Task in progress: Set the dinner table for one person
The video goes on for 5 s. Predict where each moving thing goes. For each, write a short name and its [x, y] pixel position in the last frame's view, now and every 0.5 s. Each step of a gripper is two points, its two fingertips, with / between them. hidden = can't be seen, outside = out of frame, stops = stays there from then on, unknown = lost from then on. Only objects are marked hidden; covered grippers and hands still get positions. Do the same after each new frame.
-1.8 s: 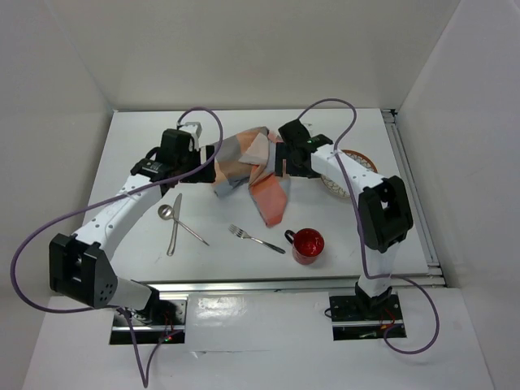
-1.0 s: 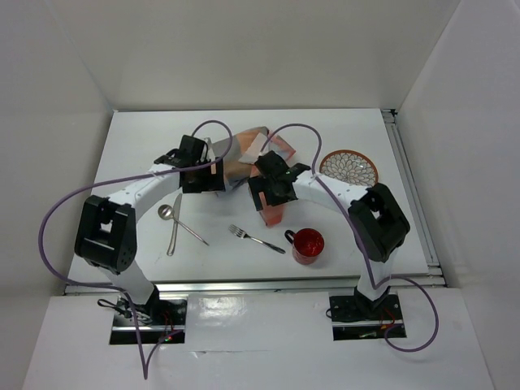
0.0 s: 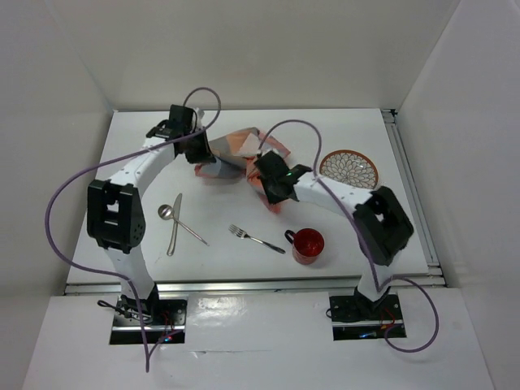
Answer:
checkered cloth placemat: [247, 162] [242, 175] [237, 186] [238, 186] [239, 184] [235, 167] [237, 162] [240, 174] [242, 177] [245, 177] [247, 177]
robot's left gripper: [213, 160]/[213, 160] [182, 139]/[194, 135] [173, 199]/[177, 197] [177, 209]/[189, 201] [188, 201]/[188, 201] [180, 149]/[180, 149] [159, 125]/[159, 125] [163, 122]/[163, 122] [171, 148]/[186, 140] [185, 169]/[185, 169] [199, 188]/[199, 188]
robot's right gripper: [275, 197]/[275, 197] [303, 167]/[303, 167] [300, 203]/[300, 203] [298, 197]/[298, 197] [298, 197]/[298, 197] [310, 164]/[310, 164] [324, 151]/[324, 151] [326, 145]/[326, 145] [301, 142]/[316, 149] [287, 178]/[288, 178] [292, 192]/[293, 192]

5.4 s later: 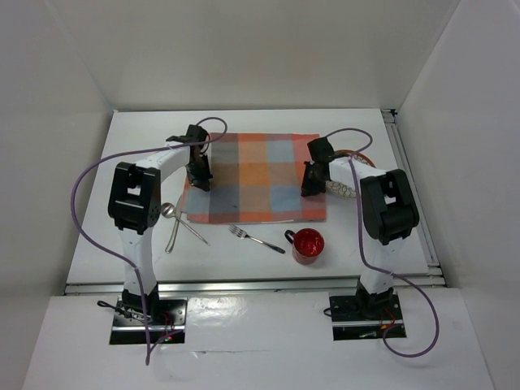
floral patterned plate: [349, 174] [349, 174] [349, 174] [347, 172] [335, 161] [294, 157] [262, 166] [262, 170] stops
robot's left gripper: [207, 189]/[207, 189] [195, 169]/[210, 165] [186, 156]/[203, 151] [187, 159]/[204, 154] [187, 159]/[204, 154] [182, 163]/[199, 157] [177, 175]/[194, 169] [178, 179]/[195, 173] stops
robot's right gripper: [304, 194]/[304, 194] [327, 158]/[347, 169] [358, 182]/[371, 203] [355, 190]/[359, 198] [363, 187]/[363, 188] [302, 156]/[303, 157] [284, 176]/[285, 177] [281, 161]/[298, 173] [310, 194]/[332, 206] [308, 239]/[325, 251] [317, 252]/[320, 255]

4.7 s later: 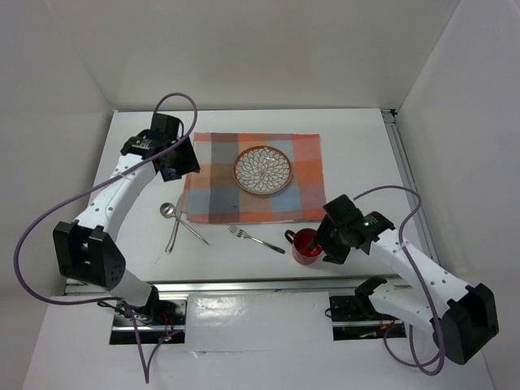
red mug: [306, 245] [304, 248] [305, 167] [309, 132] [304, 137] stops
silver spoon: [183, 223] [183, 223] [183, 223] [183, 223] [183, 223] [183, 223] [183, 223] [179, 219] [185, 215] [253, 192] [298, 182]
robot's left gripper: [181, 176]/[198, 170] [181, 176]/[198, 169] [184, 175]/[201, 168] [185, 196]/[201, 190] [178, 218]/[198, 208] [178, 225]/[195, 215] [180, 227]/[191, 218] [178, 221]/[179, 220] [184, 211]/[185, 210] [278, 166]/[279, 166] [298, 184]/[299, 184]
robot's right gripper: [309, 248]/[324, 258] [319, 253]/[321, 254] [321, 174]/[324, 174] [323, 131]/[325, 131] [316, 141]/[318, 141] [304, 130]/[325, 135] [312, 122]/[335, 127] [323, 126]/[347, 132] [328, 132]/[351, 139] [346, 155]/[367, 168] [352, 164]/[373, 178]

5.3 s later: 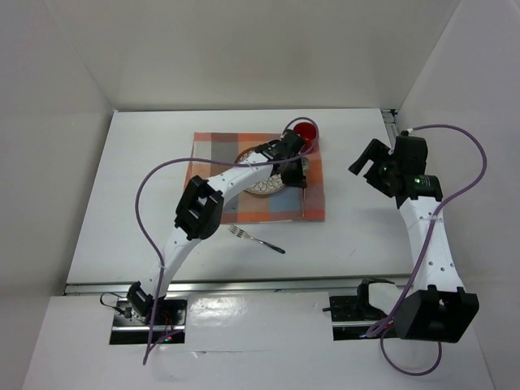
silver table knife: hidden [176, 222] [176, 222] [175, 222] [168, 223] [161, 224] [179, 213] [238, 190] [300, 178] [298, 188] [297, 189]
robot's left gripper: [303, 186]/[304, 186] [298, 190]/[313, 187] [199, 195]/[221, 191] [163, 237]/[181, 228] [164, 231]/[169, 227] [165, 229]/[167, 227] [172, 215]/[174, 215] [246, 189]/[248, 189] [300, 184]/[301, 184] [298, 195]/[302, 194] [300, 185]/[307, 184]
robot's right gripper: [351, 168]/[373, 182] [352, 169]/[374, 184] [346, 171]/[369, 184] [343, 172]/[365, 184] [342, 173]/[363, 185] [342, 173]/[363, 185] [341, 172]/[363, 185] [344, 172]/[366, 184] [350, 172]/[373, 186] stops

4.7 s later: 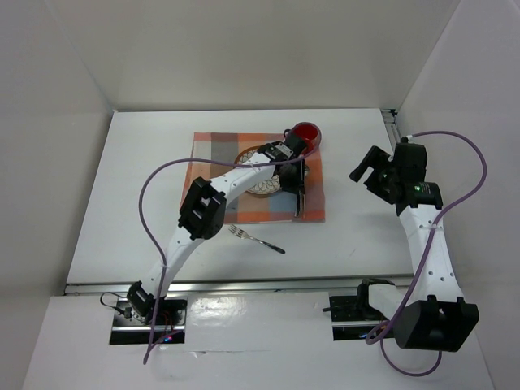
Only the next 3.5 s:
silver fork: [256, 239] [256, 239] [256, 239] [256, 239] [249, 240] [212, 177] stops
robot's left gripper: [297, 193]/[304, 192] [295, 171]/[303, 171] [169, 150]/[177, 145] [158, 163]/[166, 159] [154, 164]/[162, 159] [150, 157]/[158, 152] [149, 161]/[157, 156] [147, 164]/[155, 160]
robot's right gripper: [352, 175]/[374, 189] [335, 182]/[356, 193] [247, 256]/[266, 240] [249, 243]/[259, 234] [247, 238]/[247, 238] [210, 174]/[210, 174] [212, 179]/[213, 179] [195, 165]/[217, 164]

